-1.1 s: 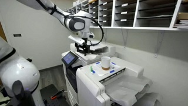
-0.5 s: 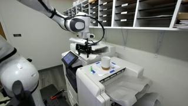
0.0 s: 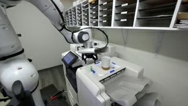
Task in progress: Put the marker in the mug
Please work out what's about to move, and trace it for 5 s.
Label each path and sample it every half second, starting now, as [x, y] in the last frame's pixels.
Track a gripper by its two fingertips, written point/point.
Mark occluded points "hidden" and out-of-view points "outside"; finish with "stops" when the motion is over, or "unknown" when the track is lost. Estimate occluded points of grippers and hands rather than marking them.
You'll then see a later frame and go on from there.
green marker: [92, 70] [91, 70] [91, 70] [91, 63] [94, 56] [99, 53] [104, 53] [103, 52] [105, 53] [105, 55] [104, 57]
gripper: [95, 64]/[87, 64] [96, 67]/[90, 67] [93, 68]/[91, 68] [93, 61]/[91, 61] [97, 53]/[95, 53] [103, 48]/[102, 48] [107, 47]/[105, 47] [107, 46]/[105, 46] [109, 47]/[108, 47] [109, 50]/[108, 50] [111, 51]/[108, 50]

